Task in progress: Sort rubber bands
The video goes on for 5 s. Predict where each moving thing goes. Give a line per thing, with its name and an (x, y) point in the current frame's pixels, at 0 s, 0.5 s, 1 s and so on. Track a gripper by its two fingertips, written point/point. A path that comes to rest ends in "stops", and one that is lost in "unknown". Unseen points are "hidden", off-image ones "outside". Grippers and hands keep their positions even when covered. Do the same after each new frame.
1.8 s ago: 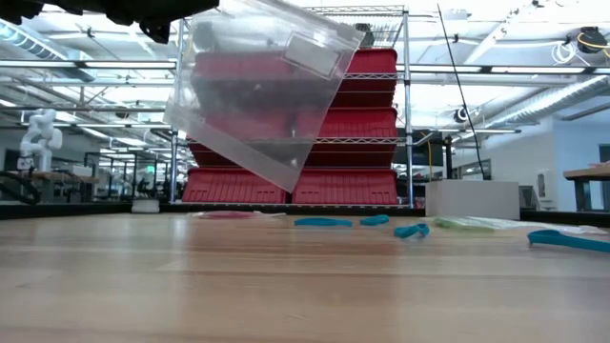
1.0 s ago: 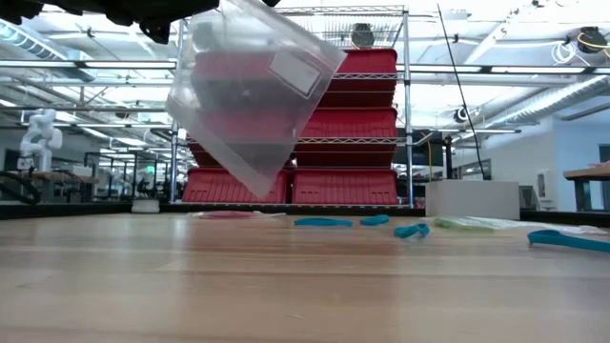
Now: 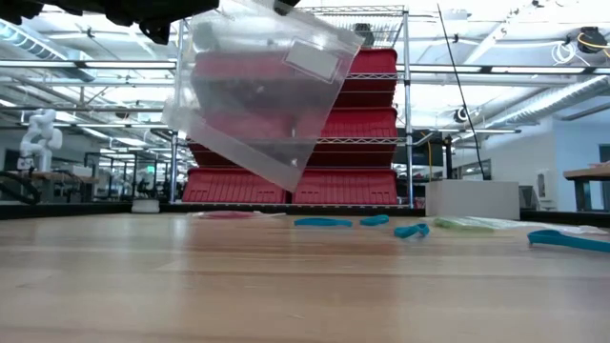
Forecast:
clear zip bag with white label: (262, 86) (250, 99) (237, 107) (237, 107) (240, 108) (219, 108) (199, 107) (207, 114) (197, 109) (172, 104) (225, 120)
robot's left gripper: (216, 0)/(216, 0) (217, 20)/(217, 20) (218, 21)/(218, 21) (218, 24)/(218, 24) (217, 26)/(217, 26) (216, 26)/(216, 26) (216, 26)/(216, 26) (216, 26)/(216, 26) (222, 26)/(222, 26) (221, 23)/(221, 23) (215, 44)/(215, 44)
robot's right gripper: (279, 12)/(279, 12) (259, 37)/(259, 37) (236, 63)/(243, 65) (255, 64)/(256, 64) (240, 69)/(240, 69) (237, 105)/(237, 105) (204, 84)/(222, 87) (216, 83)/(216, 83) (198, 84)/(199, 84) (175, 62)/(204, 71) outside/(258, 7)

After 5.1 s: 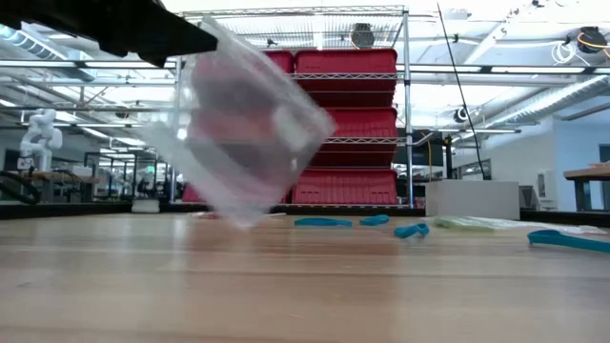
clear zip bag with white label: (239, 124) (219, 109) (215, 114) (215, 114) (215, 128) (220, 135) (221, 135) (224, 131) (228, 123) (235, 110) (230, 95)
blue rubber band: (375, 220) (375, 220) (375, 220) (371, 215) (313, 75) (277, 45) (263, 65) (254, 92) (246, 123) (249, 112) (248, 105)
robot's left gripper: (215, 44)/(215, 44) (188, 20)/(188, 20) (182, 27)/(182, 27) (181, 26)/(181, 26) (193, 51)/(193, 51) (203, 59)/(203, 59) (205, 61)/(205, 61) (204, 59)/(204, 59) (204, 51)/(204, 51) (196, 30)/(196, 30) (196, 29)/(196, 29)
robot's right gripper: outside (366, 152)/(377, 146) (367, 219)/(384, 211) (369, 226)/(372, 225) (305, 85)/(305, 85) (269, 51)/(269, 51) (256, 77)/(256, 77) (238, 75)/(250, 82) (297, 33)/(307, 40) (323, 81)/(336, 87) (299, 67)/(300, 68)

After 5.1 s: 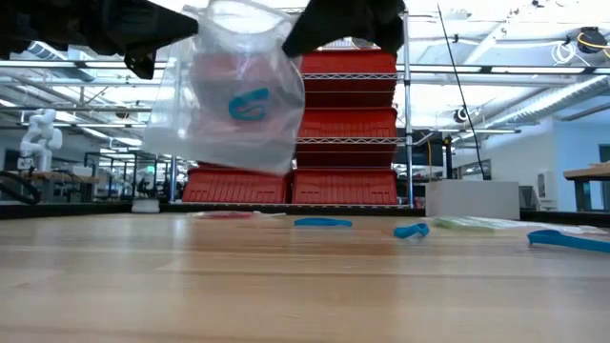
clear zip bag with white label: (229, 91) (238, 82) (239, 83) (222, 78) (207, 76) stops
blue rubber band: (248, 104) (260, 100) (258, 108) (238, 112) (222, 116) (216, 120) (215, 122) (215, 122) (215, 123) (220, 119) (218, 125)
blue rubber band: (323, 222) (323, 222) (323, 222) (323, 222) (323, 222) (323, 222) (321, 221) hidden hidden hidden (231, 5)
robot's left gripper: (196, 27)/(196, 27) (200, 22)/(200, 22) (203, 17)/(203, 17) (180, 4)/(180, 4) outside outside outside outside outside stops
robot's right gripper: (288, 54)/(289, 54) (270, 44)/(270, 44) (284, 64)/(287, 66) (325, 80)/(335, 87) (342, 204)/(352, 199) (335, 220)/(343, 217) (329, 237)/(331, 236) (325, 179)/(325, 179) (287, 20)/(287, 20) outside (218, 0)/(218, 0)

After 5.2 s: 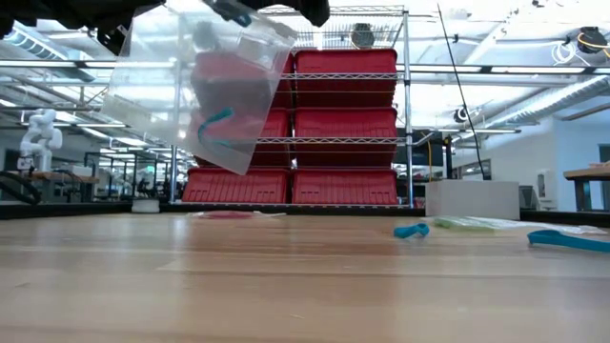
blue rubber band: (214, 129) (225, 135) (222, 138) (218, 141) (218, 143) (217, 145) (217, 146) (216, 147) (216, 148) (217, 149) (202, 155)
blue rubber band: (227, 9) (180, 108) (178, 112) (175, 116) (174, 118) (173, 119) (173, 120) (173, 121) (172, 122) (173, 123) (158, 124)
blue rubber band: (412, 231) (412, 231) (412, 231) (412, 231) (420, 231) (427, 231) (427, 233) (427, 234) hidden (232, 0) (228, 13)
robot's right gripper: (219, 10)/(222, 13) outside (386, 66)/(384, 73) (411, 221)/(410, 216) (432, 238)/(431, 238) (453, 214)/(450, 215) (446, 238)/(441, 237) (445, 243)/(445, 243) (329, 71)/(329, 71) outside (227, 21)/(229, 22)

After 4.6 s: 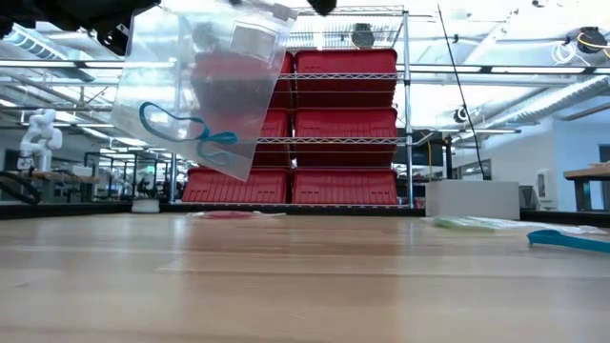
clear zip bag with white label: (201, 80) (188, 85) (198, 81) (199, 81) (198, 81) (198, 81) (198, 81) (198, 82) (187, 88) (186, 88) (195, 93)
blue rubber band: (217, 149) (198, 156) (219, 151) (211, 152) (212, 152) (212, 152) (211, 152) (211, 152) (194, 160) (194, 160) (205, 159)
blue rubber band: (173, 123) (154, 124) (170, 126) (168, 128) (167, 128) (167, 128) (166, 128) (166, 128) (151, 129) (153, 130) (162, 138)
blue rubber band: (232, 0) (227, 16) (227, 91) (220, 95) (221, 96) (221, 96) (221, 96) (220, 97) (210, 112) (210, 113) (218, 121)
blue rubber band: (574, 241) (574, 241) (574, 241) (574, 241) (574, 241) (508, 212) (469, 194) hidden (214, 32) (208, 32) (202, 91)
robot's right gripper: outside (228, 22)/(232, 27) outside/(241, 5) (422, 54)/(428, 67) (559, 239)/(572, 225) (528, 252)/(532, 249) (377, 89)/(377, 89) outside (210, 18)/(210, 18) (202, 21)/(217, 35) outside

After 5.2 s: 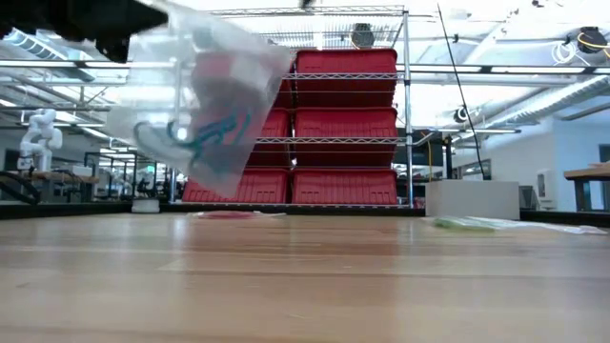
clear zip bag with white label: (199, 98) (193, 126) (202, 176) (223, 191) (216, 209) (210, 223) (210, 223) (213, 222) (230, 215) (269, 168) (287, 152)
blue rubber band: (210, 160) (189, 175) (202, 213) (215, 221) (216, 223) (217, 224) (217, 224) (212, 224) (188, 226) (215, 190) (232, 175)
blue rubber band: (166, 143) (160, 155) (177, 205) (175, 218) (173, 222) (172, 226) (172, 226) (171, 227) (170, 232) (227, 215) (252, 211)
blue rubber band: (221, 129) (196, 160) (198, 210) (210, 220) (211, 221) (212, 221) (212, 221) (208, 221) (190, 221) (217, 178) (233, 160)
blue rubber band: (200, 131) (183, 157) (189, 208) (194, 218) (194, 220) (194, 222) (194, 222) (192, 222) (179, 224) (227, 185) (250, 171)
robot's left gripper: (164, 13)/(164, 13) (174, 55)/(174, 55) (191, 131)/(191, 131) (233, 138)/(230, 134) (250, 143)/(249, 136) (217, 148)/(217, 148) (198, 60)/(197, 58) (204, 61)/(197, 49) (205, 63)/(198, 51) (210, 89)/(205, 79) (225, 88)/(215, 73)
robot's right gripper: outside/(293, 2) (402, 84)/(407, 81) (435, 154)/(446, 146) (427, 169)/(436, 164) (346, 182)/(353, 183) (298, 191)/(300, 192) (296, 197)/(299, 198) (273, 200)/(300, 214) (275, 219)/(276, 220) (287, 113)/(288, 113) (291, 82)/(291, 82)

